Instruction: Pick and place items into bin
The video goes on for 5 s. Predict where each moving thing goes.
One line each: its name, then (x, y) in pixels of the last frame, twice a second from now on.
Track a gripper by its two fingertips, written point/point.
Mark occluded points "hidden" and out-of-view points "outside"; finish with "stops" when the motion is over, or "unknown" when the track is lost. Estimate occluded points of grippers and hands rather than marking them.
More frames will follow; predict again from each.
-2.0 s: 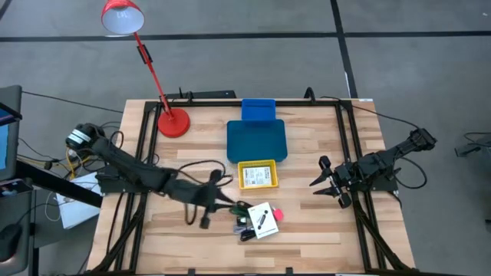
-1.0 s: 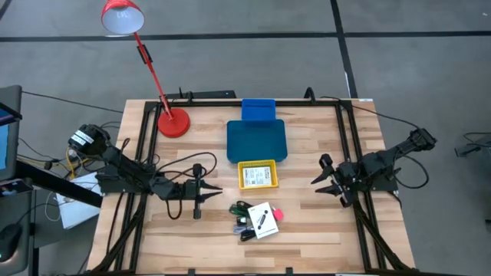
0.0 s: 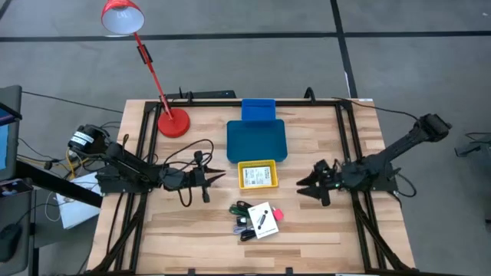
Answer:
robot's left gripper: (226, 171)/(226, 173) (227, 178)/(227, 179) (227, 189)/(227, 190) stops
robot's right gripper: (297, 192)/(296, 185) (292, 198)/(293, 193) (281, 206)/(283, 200) (273, 209)/(276, 204) (270, 208)/(273, 203) (269, 205)/(272, 201) (268, 205)/(272, 200) (268, 206)/(272, 202) (267, 209)/(270, 204) (264, 212)/(268, 207) (264, 211)/(267, 207)

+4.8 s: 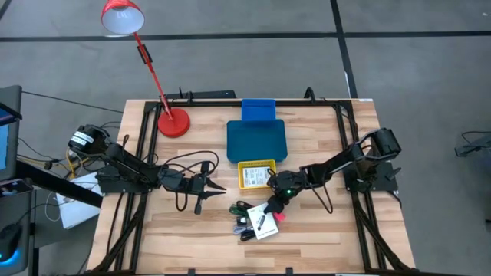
white box with device picture: (262, 221) (262, 221) (261, 222) (260, 222) (262, 223) (267, 214) (267, 189) (261, 168) (255, 165) (250, 163) (257, 170)
robot's right gripper: (264, 211)/(267, 207) (264, 211)/(266, 208) (262, 211)/(263, 210) (260, 211)/(261, 210) (262, 212)/(263, 211) (267, 205)/(268, 204) (271, 178)/(272, 177) (265, 160)/(265, 158) (264, 158)/(265, 154) (264, 161)/(265, 156) (267, 181)/(268, 176)

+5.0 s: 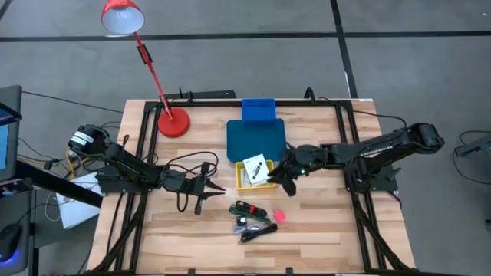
pink charger: (279, 216) (279, 216) (279, 216) hidden hidden hidden (275, 195) (272, 169) (270, 123) (266, 100) (258, 97)
robot's right gripper: (267, 181)/(268, 176) (281, 197)/(282, 191) (283, 202)/(286, 197) (275, 215)/(281, 208) (277, 220)/(283, 212) (279, 216)/(282, 211) (276, 209)/(279, 204) (269, 174)/(273, 169) (266, 126)/(270, 123) (264, 102)/(269, 100) (252, 101)/(257, 99)

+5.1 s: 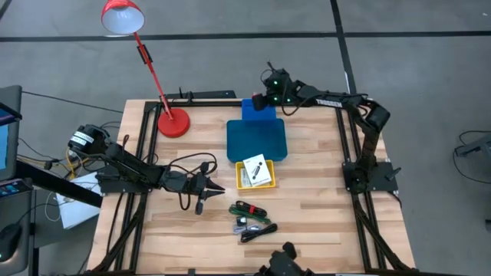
pink charger: (256, 97) (252, 115) (250, 110) stops
robot's left gripper: (225, 191)/(225, 192) (225, 190)/(225, 192) (225, 191)/(225, 192) (225, 191)/(225, 192) (225, 191)/(225, 192) (225, 188)/(225, 190) (225, 187)/(225, 188) (225, 186)/(225, 187) (234, 192)/(234, 193) (234, 198)/(234, 200) (235, 205)/(236, 213)
robot's right gripper: (253, 102)/(258, 101) (255, 107)/(262, 104) (258, 109)/(263, 106) (291, 110)/(296, 106) (298, 145)/(302, 140) (289, 178)/(290, 171) (289, 186)/(289, 180) (289, 187)/(290, 180) (286, 177)/(288, 171) (284, 168)/(286, 162) (285, 170)/(287, 163)

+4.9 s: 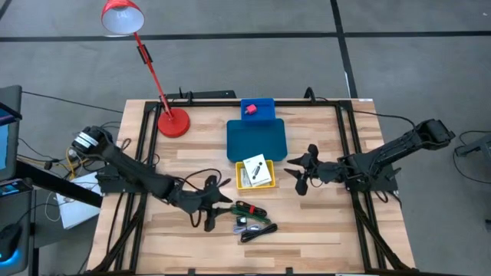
robot's left gripper: (234, 203)/(234, 210) (243, 218)/(243, 229) (243, 211)/(244, 222) (244, 213)/(245, 225) (243, 217)/(243, 228) (243, 217)/(243, 228) (243, 215)/(243, 226) (244, 218)/(244, 228) stops

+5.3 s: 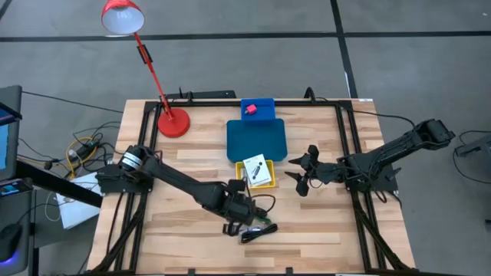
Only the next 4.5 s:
robot's left gripper: (243, 205)/(242, 212) (246, 166)/(245, 173) (249, 124)/(248, 131) (251, 109)/(251, 116) (251, 105)/(250, 111) (254, 102)/(253, 109) (255, 101)/(254, 108) (256, 98)/(255, 106) (257, 98)/(256, 107) (244, 125)/(242, 133)

